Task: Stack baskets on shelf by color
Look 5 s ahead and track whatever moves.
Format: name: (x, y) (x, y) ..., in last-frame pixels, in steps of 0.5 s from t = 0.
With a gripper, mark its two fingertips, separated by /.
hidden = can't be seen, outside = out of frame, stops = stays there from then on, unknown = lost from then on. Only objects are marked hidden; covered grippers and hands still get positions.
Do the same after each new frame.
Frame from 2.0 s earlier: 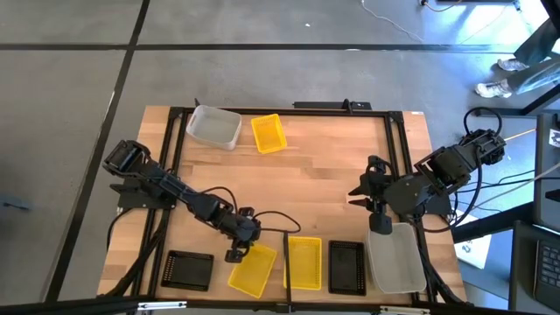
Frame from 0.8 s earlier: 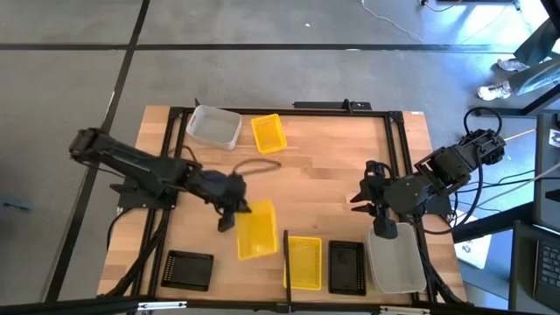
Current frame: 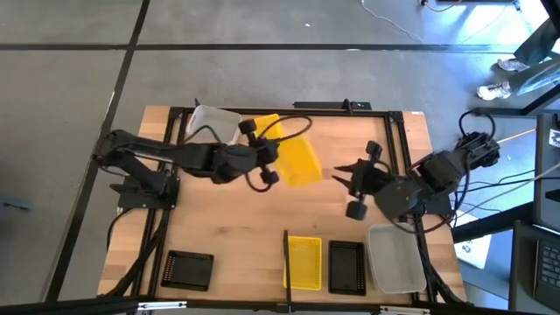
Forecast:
yellow basket: (297, 160) (304, 153) (304, 152) (303, 153) (302, 154) (305, 156) (307, 157) (317, 164) (333, 196) (328, 229) (320, 240)
robot's left gripper: (282, 139)/(282, 139) (291, 131)/(291, 131) (290, 132)/(290, 132) (291, 135)/(291, 135) (291, 136)/(291, 136) (293, 137)/(294, 141) (289, 147)/(290, 152) (272, 152)/(274, 157) (234, 164)/(234, 169) (221, 168)/(221, 173) (219, 166)/(218, 171)
robot's right gripper: (332, 176)/(335, 169) (318, 160)/(322, 154) (317, 153)/(321, 147) (314, 153)/(319, 148) (318, 147)/(318, 146) (317, 148)/(317, 148) (321, 147)/(322, 147) (332, 148)/(332, 148) (346, 184)/(346, 184) (338, 227)/(338, 227) (336, 238)/(336, 238)

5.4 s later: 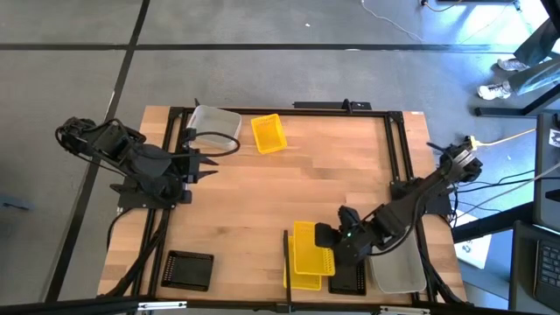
yellow basket: (313, 249) (304, 259) (301, 261) stops
black basket: (187, 270) (187, 270) (187, 270) (187, 270) (187, 270) (187, 270) (187, 270) (187, 271) (187, 271) (194, 258) (222, 206)
robot's left gripper: (219, 166)/(218, 171) (219, 166)/(218, 171) (218, 166)/(218, 171) (215, 166)/(215, 171) (197, 187)/(197, 191) (201, 235)/(199, 239) (199, 246)/(197, 250) (194, 254)/(192, 258) (196, 252)/(195, 256) (194, 254)/(194, 254) (215, 185)/(215, 185)
robot's right gripper: (326, 245)/(327, 245) (313, 257)/(314, 257) (311, 256)/(314, 256) (317, 249)/(320, 249) (331, 203)/(334, 201) (334, 212)/(335, 207) (336, 217)/(337, 213) (335, 216)/(336, 212) (335, 216)/(336, 212) (335, 214)/(336, 210) (328, 199)/(329, 195)

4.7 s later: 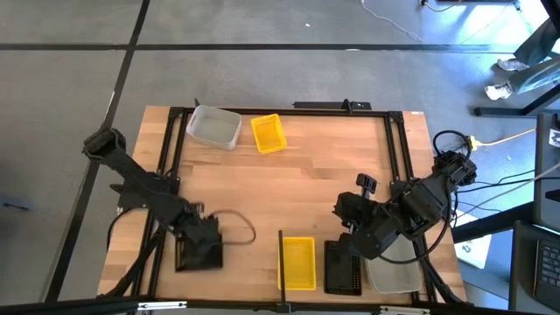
black basket: (199, 251) (238, 176) (245, 163) (252, 151) (255, 148) (256, 150) (259, 153) (264, 156) (279, 164) (299, 186) (329, 221)
robot's left gripper: (202, 239)/(202, 239) (228, 161)/(228, 161) (242, 133)/(242, 133) (246, 132)/(246, 132) (247, 134)/(247, 134) (247, 139)/(247, 139) (250, 140)/(251, 141) (252, 146)/(255, 150) (254, 164)/(256, 168) (248, 163)/(250, 167) (246, 157)/(248, 161)
robot's right gripper: (333, 211)/(335, 207) (317, 188)/(318, 184) (284, 168)/(285, 164) (274, 155)/(276, 151) (272, 153)/(274, 150) (272, 143)/(275, 140) (273, 142)/(273, 141) (277, 142)/(277, 141) (293, 136)/(293, 136) (314, 159)/(314, 159) (341, 200)/(341, 200)

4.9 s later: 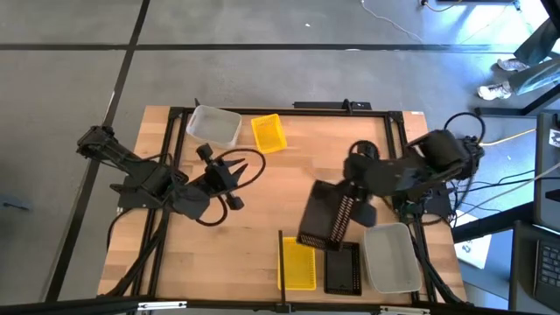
black basket: (326, 215) (342, 246) (348, 262) (348, 267) (348, 270) (346, 270) stops
robot's left gripper: (247, 160)/(249, 163) (244, 156)/(247, 160) (245, 153)/(247, 157) (245, 153)/(247, 156) (245, 150)/(247, 153) (245, 150)/(247, 153) (245, 150)/(247, 153) (245, 145)/(247, 148) (238, 126)/(240, 128) (241, 122)/(244, 123) (253, 138)/(253, 141)
robot's right gripper: (336, 191)/(336, 191) (357, 220)/(357, 220) (357, 248)/(357, 248) (352, 248)/(352, 248) (348, 245)/(348, 244) (347, 245)/(347, 244) (346, 248)/(346, 243) (343, 235)/(343, 230) (353, 187)/(354, 181) (361, 159)/(362, 154) (345, 141)/(347, 136)

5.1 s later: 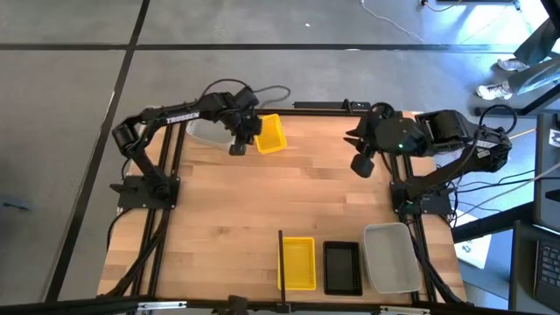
yellow basket: (269, 133) (269, 133) (269, 133) (269, 133) (273, 133) (277, 133) (277, 131) (277, 131) (276, 127) (275, 111) (275, 111)
robot's left gripper: (254, 142)/(254, 144) (263, 146)/(262, 149) (265, 147)/(265, 149) (266, 147)/(265, 150) (266, 151)/(265, 153) (265, 147)/(264, 149) (269, 143)/(268, 146) (268, 146)/(268, 147) (270, 142)/(270, 142) (271, 133)/(271, 133) (273, 131)/(273, 131)
robot's right gripper: (344, 139)/(346, 134) (341, 136)/(344, 132) (342, 136)/(345, 132) (342, 136)/(345, 132) (342, 136)/(345, 132) (342, 136)/(345, 132) (342, 136)/(345, 132) (342, 136)/(345, 132) (348, 138)/(350, 133) (355, 147)/(356, 141) (338, 124)/(340, 118)

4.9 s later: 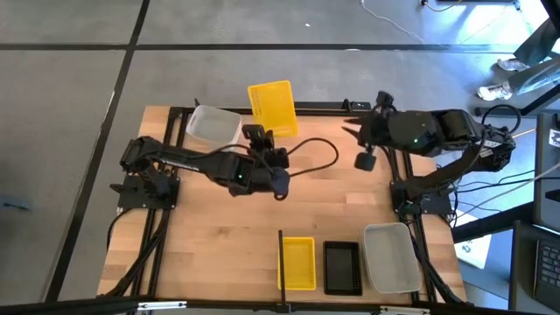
yellow basket: (273, 109) (283, 119) (289, 125) (293, 126) (296, 128) (296, 132) (297, 132) (302, 130) (327, 155) (336, 229) (321, 248)
robot's left gripper: (274, 131)/(274, 131) (281, 148)/(281, 148) (279, 140)/(279, 140) (279, 141)/(279, 141) (280, 142)/(280, 142) (281, 144)/(281, 144) (285, 149)/(283, 151) (287, 171)/(286, 174) (270, 174)/(271, 178) (234, 150)/(235, 154) (225, 147)/(227, 151)
robot's right gripper: (342, 129)/(344, 123) (332, 123)/(334, 118) (316, 128)/(318, 122) (315, 116)/(317, 111) (316, 113)/(318, 108) (315, 109)/(315, 108) (314, 113)/(314, 113) (319, 115)/(319, 115) (340, 135)/(340, 135) (343, 203)/(343, 202) (323, 228)/(323, 228)

